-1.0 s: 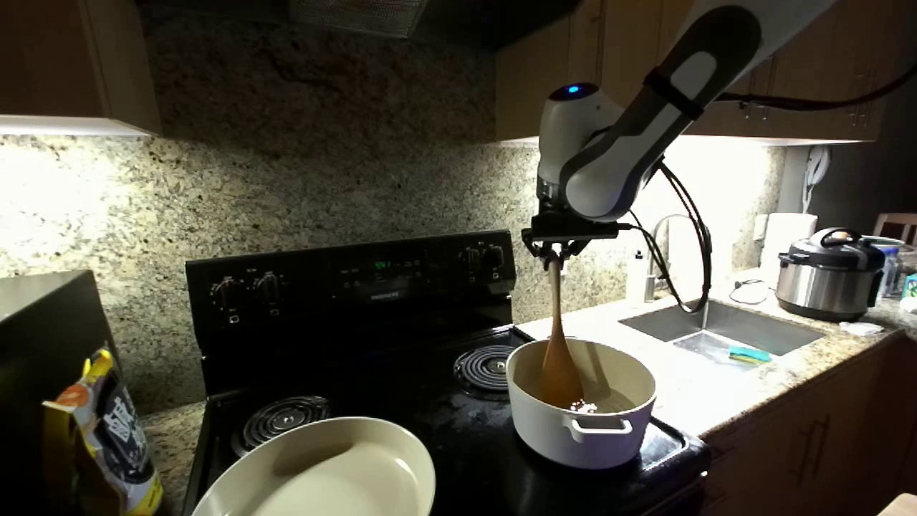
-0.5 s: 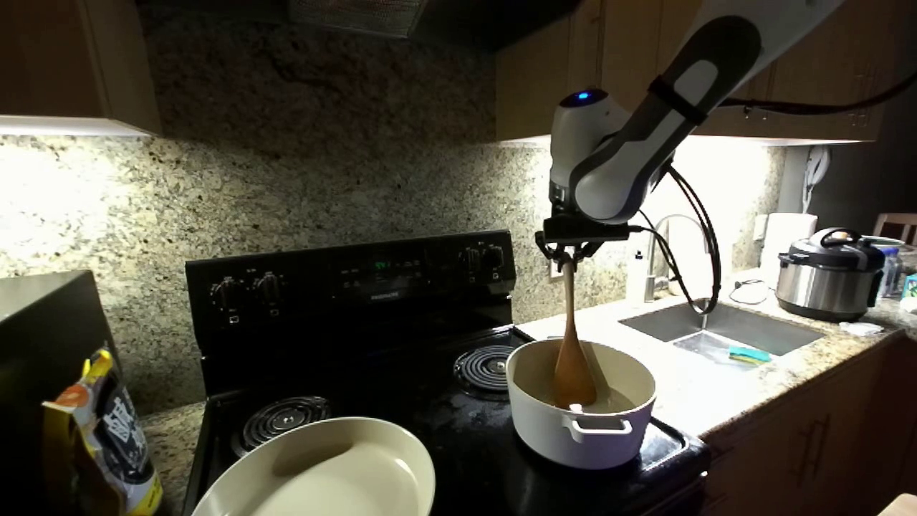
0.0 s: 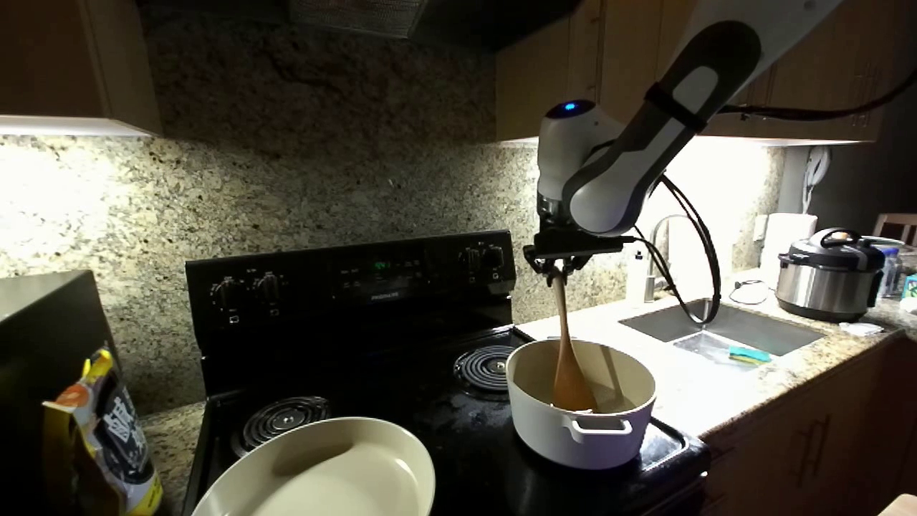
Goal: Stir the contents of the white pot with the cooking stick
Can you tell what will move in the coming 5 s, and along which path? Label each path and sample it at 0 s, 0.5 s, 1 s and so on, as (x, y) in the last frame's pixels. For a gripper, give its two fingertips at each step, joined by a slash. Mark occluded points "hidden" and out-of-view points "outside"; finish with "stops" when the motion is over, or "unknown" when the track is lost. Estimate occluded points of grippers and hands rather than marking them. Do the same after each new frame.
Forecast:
gripper: (562, 283)/(550, 284) (551, 279)/(539, 280) (570, 276)/(558, 276) (577, 287)/(565, 287) (557, 295)/(545, 296) (561, 288)/(549, 288) (576, 290)/(564, 291) (560, 306)/(548, 308) (547, 293)/(535, 294) (562, 284)/(550, 285) (567, 292)/(555, 294)

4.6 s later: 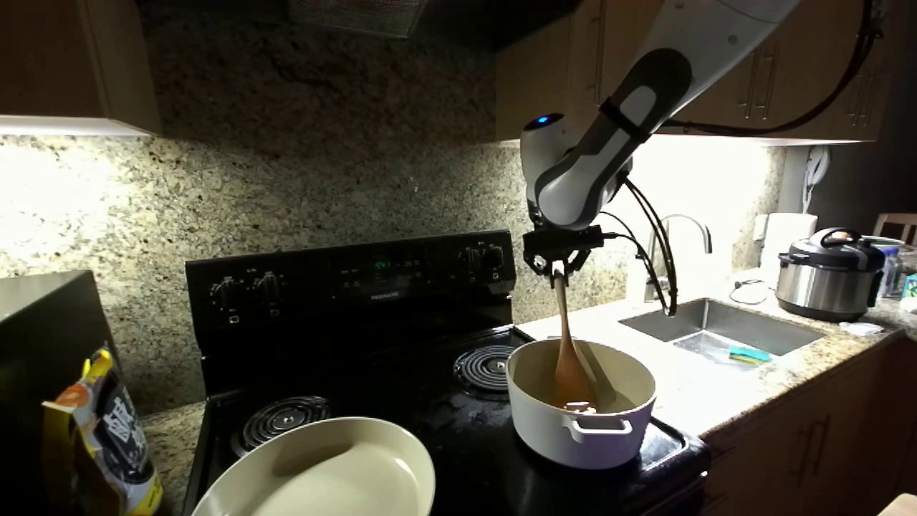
wooden cooking spoon: (567, 360) (562, 362) (557, 364) (556, 365) (563, 366) (567, 371) (570, 378) (576, 383) stops
gripper: (565, 285)/(554, 286) (564, 295)/(553, 297) (543, 299)/(531, 301) (548, 294)/(536, 296) (566, 297)/(554, 298) (573, 309)/(562, 309) (578, 312)/(559, 311) (590, 306)/(551, 304) (627, 311)/(583, 310) (693, 296)/(655, 307) (721, 284)/(699, 305)

